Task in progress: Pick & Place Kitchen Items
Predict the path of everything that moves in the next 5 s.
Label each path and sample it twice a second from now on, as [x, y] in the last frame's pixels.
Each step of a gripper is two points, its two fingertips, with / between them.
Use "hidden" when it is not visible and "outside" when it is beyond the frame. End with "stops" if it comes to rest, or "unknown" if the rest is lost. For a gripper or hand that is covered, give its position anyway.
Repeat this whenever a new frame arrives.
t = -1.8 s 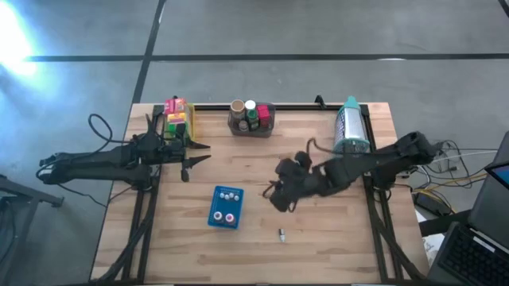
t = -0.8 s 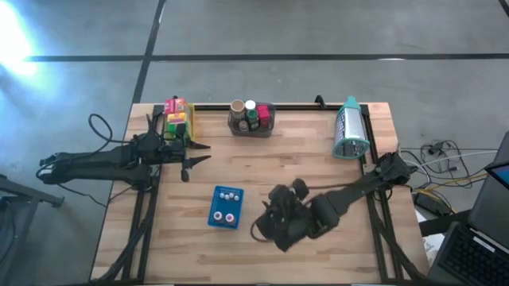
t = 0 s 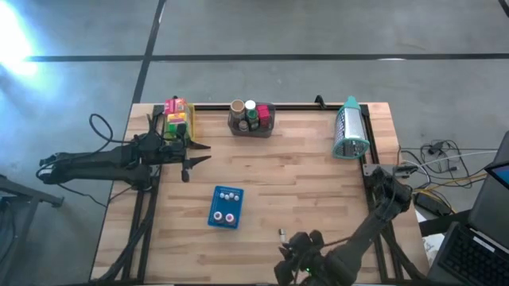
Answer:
robot's right gripper: [279, 246]/[282, 244] [288, 246]/[291, 244] [283, 246]/[291, 242] [279, 246]/[286, 243] [278, 243]/[283, 240] [278, 236]/[285, 233] [278, 235]/[285, 231] [280, 232]/[282, 231] [282, 232]/[283, 230] [284, 209]/[285, 207] [280, 175]/[281, 172]

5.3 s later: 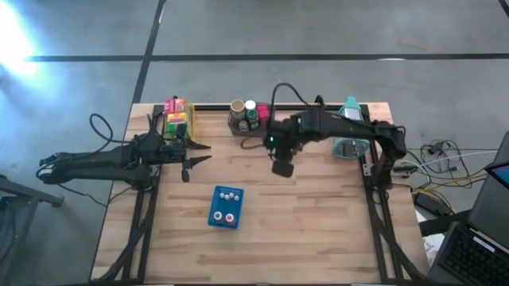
small silver and black battery: [271, 155] hidden hidden hidden hidden hidden hidden hidden hidden hidden [254, 166]
robot's right gripper: [278, 157]/[278, 155] [266, 133]/[265, 131] [271, 143]/[269, 142] [261, 149]/[259, 148] [257, 156]/[255, 156] [254, 160]/[252, 160] [256, 163]/[253, 163] [257, 164]/[250, 164] [259, 163]/[248, 163] [265, 154]/[258, 149] [276, 152]/[276, 149]

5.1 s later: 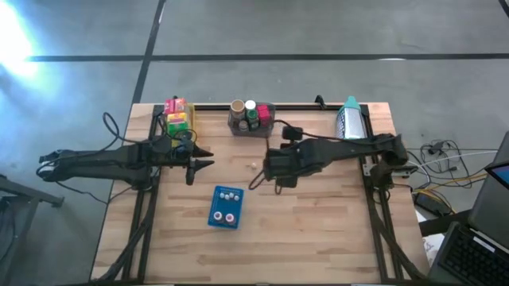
robot's left gripper: [213, 155]/[214, 161] [213, 154]/[214, 161] [213, 154]/[214, 161] [213, 154]/[214, 161] [213, 154]/[214, 161] [213, 154]/[214, 160] [213, 154]/[214, 160] [213, 154]/[214, 160] [215, 154]/[215, 161] [229, 153]/[229, 160] [243, 158]/[243, 164]
robot's right gripper: [281, 152]/[281, 150] [284, 164]/[284, 164] [290, 154]/[290, 154] [298, 150]/[298, 150] [301, 151]/[301, 151] [315, 153]/[315, 153] stops

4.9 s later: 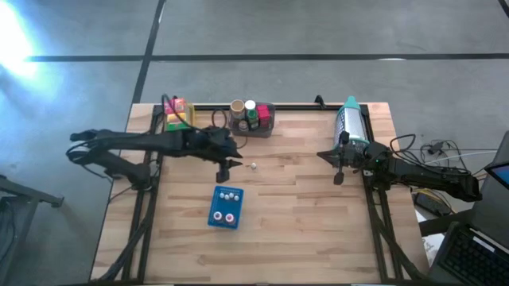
small silver and black battery: [254, 166] [254, 166] [254, 166] [254, 166] [254, 166] [254, 166] [250, 166] [246, 166] [242, 168] [233, 180] [225, 191]
robot's left gripper: [241, 157]/[241, 163] [249, 161]/[249, 167] [249, 159]/[250, 168] [251, 159]/[253, 167] [252, 160]/[255, 167] [253, 161]/[255, 168] [253, 162]/[255, 166] [253, 162]/[254, 165] [242, 165]/[242, 169] [227, 186]/[225, 190] [224, 191]/[222, 196]

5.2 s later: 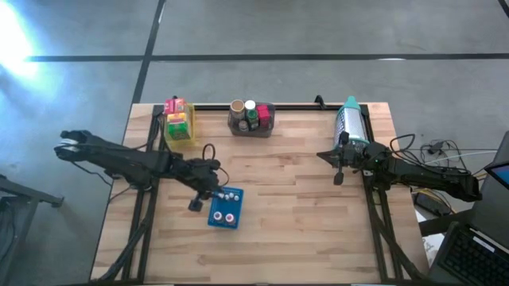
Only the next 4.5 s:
small silver and black battery: [221, 195] [223, 199] [225, 202] stops
robot's left gripper: [223, 193]/[221, 198] [223, 196]/[221, 200] [227, 201]/[225, 204] [229, 202]/[226, 206] [230, 203]/[227, 207] [231, 199]/[225, 207] [230, 179]/[227, 187] [204, 151]/[204, 157] [193, 145]/[194, 150] [198, 148]/[200, 153]

